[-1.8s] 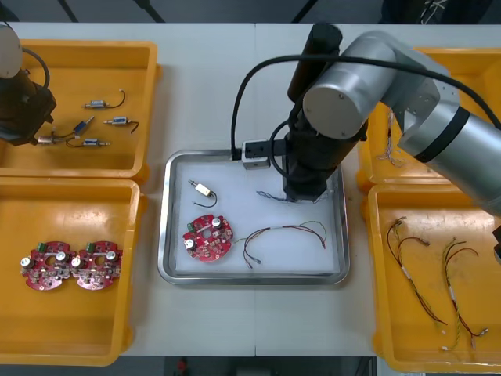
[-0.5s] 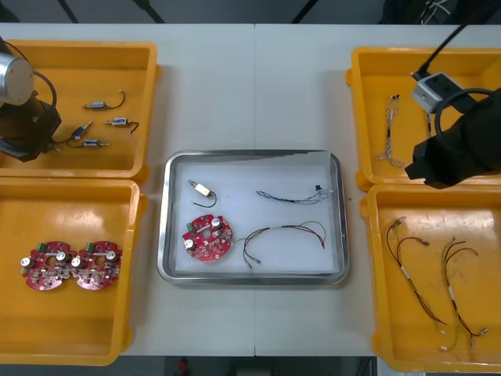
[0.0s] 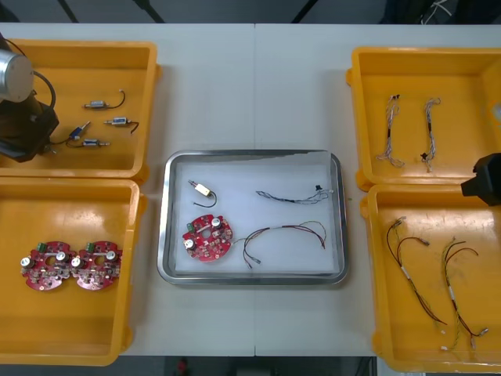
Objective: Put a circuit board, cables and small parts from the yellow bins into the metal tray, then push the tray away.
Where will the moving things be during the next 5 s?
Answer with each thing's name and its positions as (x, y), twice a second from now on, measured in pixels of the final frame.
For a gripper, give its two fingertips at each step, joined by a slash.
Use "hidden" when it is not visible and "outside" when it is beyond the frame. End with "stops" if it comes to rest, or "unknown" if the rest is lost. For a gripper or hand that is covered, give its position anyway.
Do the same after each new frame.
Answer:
small solenoid with black wire: (41, 146) (36, 130) (41, 121) (69, 108) hidden hidden hidden hidden hidden (206, 185) (206, 185)
left gripper: (37, 151)/(44, 142) (34, 136)/(41, 128) (38, 128)/(47, 119) (66, 115)/(76, 106) (110, 133)/(119, 124) (157, 159)/(165, 151) (204, 186)/(211, 177) (203, 187)/(212, 177) (202, 189)/(214, 177) (188, 185)/(211, 168) (126, 174)/(161, 162)
right gripper: (487, 201)/(463, 189) (499, 217)/(483, 205) (499, 219)/(484, 208) (499, 221)/(482, 209) (499, 221)/(481, 209) (499, 221)/(481, 209) (499, 221)/(481, 209) (499, 221)/(481, 209) (499, 221)/(481, 209) (495, 228)/(472, 217) (469, 230)/(444, 219)

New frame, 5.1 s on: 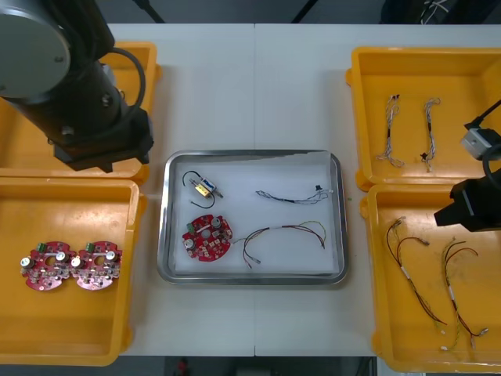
small solenoid with black wire: (206, 185) (206, 185) (206, 185) (206, 185) (206, 185) (206, 185) (206, 184) (205, 178) (205, 165) (208, 140) (221, 110)
metal tray: (254, 217) (254, 217) (254, 217) (254, 217) (254, 217) (254, 217) (253, 216) (253, 210) (252, 196) (255, 168) (264, 136)
red circuit board: (208, 237) (208, 237) (208, 237) (208, 237) (208, 237) (208, 237) (208, 236) (208, 231) (208, 216) (210, 188) (221, 154)
small solenoid with black wire: (203, 193) (203, 193) (203, 193) (203, 193) (203, 193) (203, 193) (203, 192) (202, 186) (202, 173) (205, 147) (217, 116)
gray twisted cable: (296, 196) (296, 196) (296, 196) (296, 196) (296, 196) (296, 196) (296, 195) (295, 190) (294, 176) (295, 150) (303, 122)
multicolored wire harness: (280, 238) (280, 238) (280, 238) hidden hidden hidden hidden hidden (279, 217) (280, 188) (287, 156)
left gripper: (108, 172)/(146, 162) (35, 161)/(74, 154) (9, 178)/(45, 175) (5, 195)/(42, 194) (4, 202)/(42, 202) stops
right gripper: (462, 229)/(437, 219) (402, 245)/(380, 234) (341, 273)/(324, 260) (298, 283)/(292, 262) (275, 292)/(275, 269) (271, 294)/(270, 271) (268, 289)/(268, 270) (268, 279)/(268, 267) (268, 260)/(268, 253) (268, 227)/(268, 220) (269, 193)/(269, 186)

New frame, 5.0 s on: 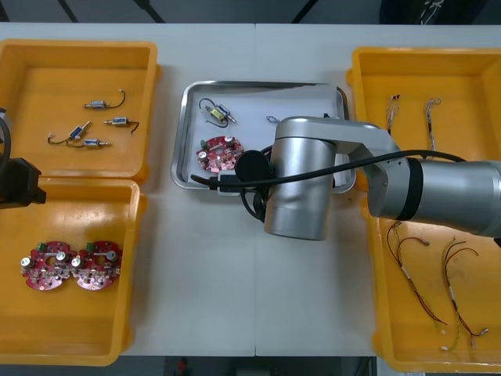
small solenoid with black wire: (221, 110) (220, 84) (221, 65) (220, 50) stops
metal tray: (264, 136) (263, 106) (263, 85) (261, 71) stops
red circuit board: (221, 154) (223, 126) (225, 105) (222, 90) stops
small solenoid with black wire: (217, 116) (216, 90) (217, 70) (216, 55) stops
gray twisted cable: (303, 122) (299, 91) (297, 70) (296, 60) (295, 57) hidden hidden (295, 58) stops
multicolored wire harness: (287, 156) (287, 122) (289, 107) hidden hidden hidden hidden (281, 89) stops
right gripper: (269, 193)/(269, 186) (274, 160)/(275, 154) (272, 138)/(273, 131) (263, 122)/(265, 115) (260, 121)/(262, 110) (258, 127)/(263, 109) (271, 134)/(274, 114) (336, 148)/(324, 130) (413, 151)/(393, 141) (477, 182)/(454, 172) (485, 213)/(461, 202)

